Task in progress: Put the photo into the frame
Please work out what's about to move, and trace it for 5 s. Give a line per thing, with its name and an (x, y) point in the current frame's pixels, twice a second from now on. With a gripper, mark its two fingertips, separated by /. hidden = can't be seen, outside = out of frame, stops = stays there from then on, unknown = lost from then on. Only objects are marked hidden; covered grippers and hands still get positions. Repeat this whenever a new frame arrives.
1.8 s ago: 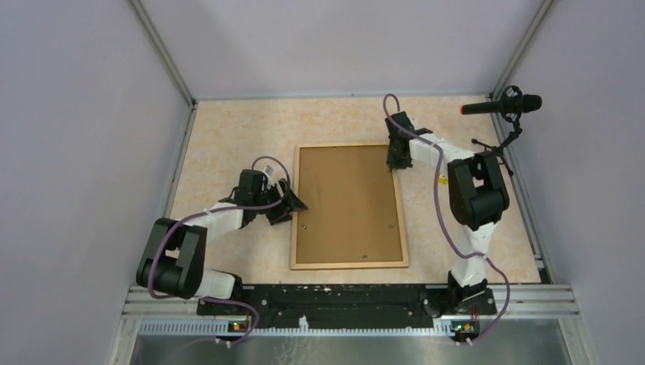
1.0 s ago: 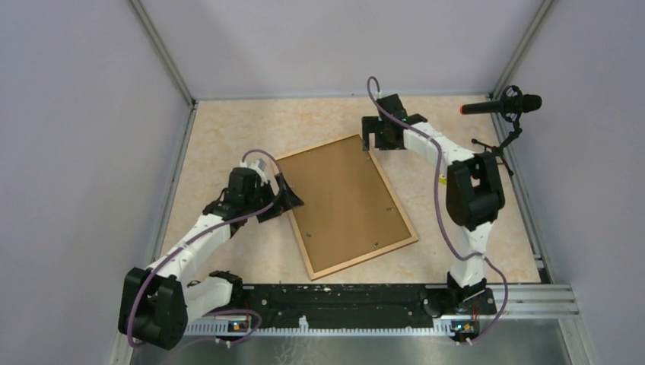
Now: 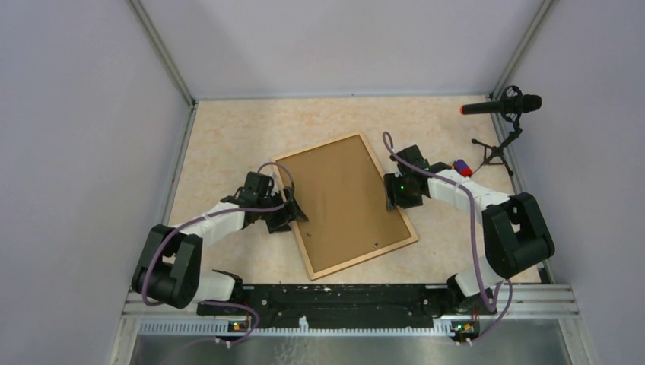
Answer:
wooden picture frame: (340, 202) (340, 202) (340, 202) (340, 199) (340, 196) (341, 194) (341, 194) (337, 190) (330, 184) (326, 185) (322, 185)
robot's left gripper: (292, 228)/(308, 219) (294, 226)/(308, 218) (294, 226)/(308, 219) (294, 226)/(308, 219) (296, 225)/(309, 217) (296, 225)/(309, 217) (296, 225)/(309, 217) (296, 225)/(311, 217) (313, 247)/(332, 241) (298, 170)/(323, 167) (299, 170)/(325, 166)
robot's right gripper: (389, 208)/(403, 207) (390, 210)/(403, 208) (391, 209)/(401, 208) (393, 204)/(401, 206) (391, 196)/(400, 199) (391, 198)/(398, 198) (397, 199)/(398, 199) (395, 199)/(396, 199) (373, 168)/(375, 166) (372, 164)/(393, 171) (379, 195)/(387, 200)

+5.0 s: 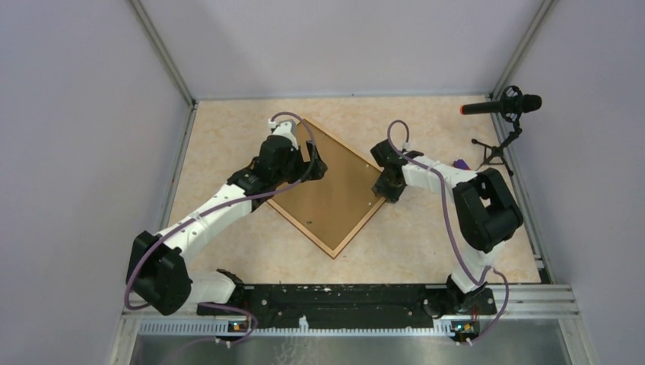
wooden picture frame: (321, 186) (327, 190) (333, 195) (338, 199) stops
robot's left gripper: (299, 170)/(325, 166) (281, 171)/(307, 166) (256, 190)/(278, 181) (266, 188)/(281, 183) (269, 191)/(281, 186) (269, 191)/(281, 185) (270, 191)/(282, 185) (274, 210)/(287, 202) (274, 212)/(296, 203) (288, 160)/(311, 154) (296, 176)/(313, 170)
robot's right gripper: (379, 195)/(386, 200) (391, 190)/(392, 190) (407, 182)/(407, 182) (396, 184)/(412, 188) (395, 190)/(407, 193) (405, 191)/(406, 192) (404, 191)/(405, 191) (396, 167)/(398, 167) (382, 161)/(404, 162) (405, 207)/(425, 218) (408, 213)/(412, 216)

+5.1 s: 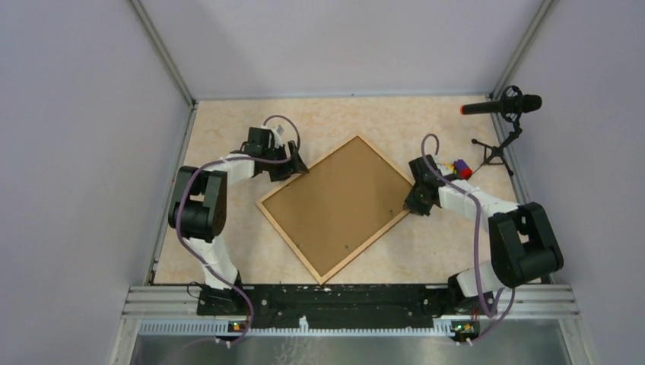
wooden picture frame: (340, 203) (347, 215) (348, 214) (348, 211) (348, 207) (348, 205) stops
robot's left gripper: (293, 178)/(310, 172) (294, 206)/(305, 203) (296, 205)/(302, 204) (297, 205)/(302, 204) (298, 205)/(302, 204) (298, 225)/(305, 222) (295, 226)/(313, 221) (299, 217)/(308, 214) (295, 210)/(303, 208) stops
robot's right gripper: (408, 209)/(411, 211) (398, 183)/(408, 185) (395, 191)/(413, 194) (402, 194)/(406, 194) (403, 189)/(404, 189) (381, 164)/(382, 163) (373, 167)/(392, 165) (394, 210)/(413, 209) (397, 209)/(413, 207) stops

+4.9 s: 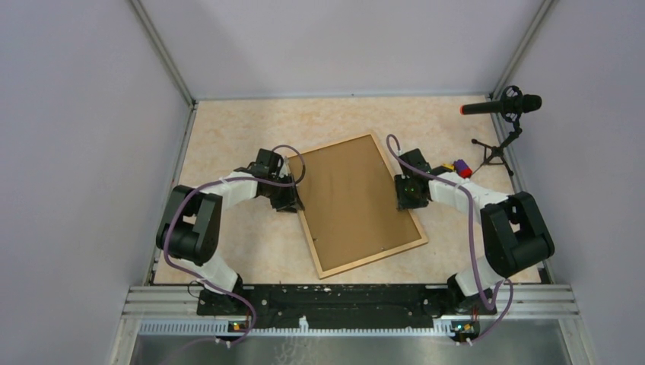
robot's left gripper: (296, 210)/(303, 208) (297, 210)/(303, 208) (298, 210)/(303, 208) (298, 210)/(303, 208) (298, 210)/(303, 208) (298, 210)/(303, 208) (258, 197)/(279, 188) (239, 198)/(259, 184) (237, 199)/(255, 184) (237, 199)/(253, 183) (250, 194)/(266, 179)
robot's right gripper: (402, 208)/(411, 207) (401, 204)/(410, 204) (399, 198)/(408, 199) (400, 201)/(410, 202) (407, 202)/(408, 202) (399, 205)/(417, 205) (342, 206)/(363, 205) (298, 236)/(315, 237) (303, 248)/(317, 246) (310, 247)/(313, 246) (311, 233)/(312, 233)

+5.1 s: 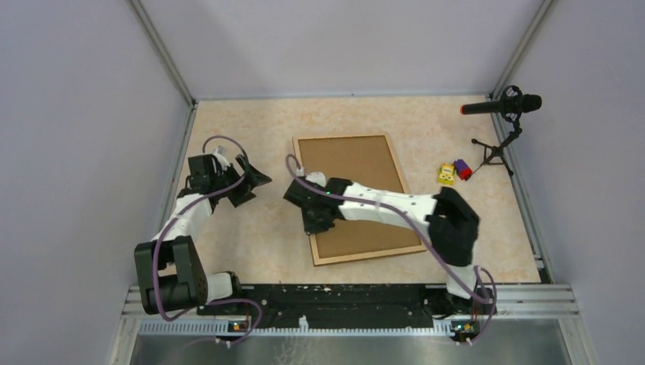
wooden picture frame: (355, 195) (350, 178) (346, 174) (332, 171) (309, 167) (303, 165) (298, 164) (282, 144) (291, 142) (259, 141) (263, 135)
robot's left gripper: (255, 194)/(270, 179) (301, 200)/(312, 188) (307, 187)/(310, 184) (292, 181)/(295, 177) (274, 180)/(277, 175) (272, 177)/(275, 171) (271, 176)/(274, 170) (254, 154)/(269, 130) (211, 137)/(234, 117) (220, 145)/(245, 127) (224, 145)/(250, 130)
robot's right gripper: (312, 231)/(313, 230) (311, 210)/(312, 210) (314, 210)/(315, 210) (323, 226)/(340, 196) (332, 234)/(339, 205) (335, 220)/(344, 202) (332, 202)/(335, 198) (338, 190)/(342, 185) (336, 167)/(340, 164) (311, 153)/(313, 153) (315, 143)/(317, 144)

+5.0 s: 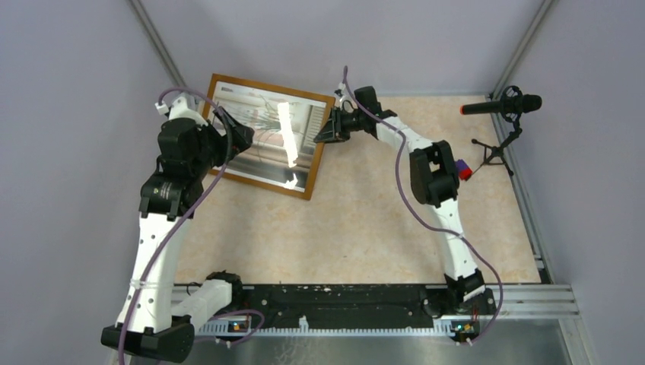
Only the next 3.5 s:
robot's left gripper: (224, 145)/(250, 130) (227, 145)/(253, 130) (228, 146)/(254, 131) (230, 150)/(255, 135) (232, 154)/(257, 138) (232, 154)/(257, 139) (232, 155)/(257, 140) (221, 118)/(249, 111)
robot's right gripper: (315, 143)/(317, 144) (316, 147)/(319, 148) (315, 139)/(328, 144) (313, 160)/(338, 168) (314, 172)/(321, 175) (315, 160)/(318, 160) (305, 153)/(322, 155) (349, 144)/(382, 139)

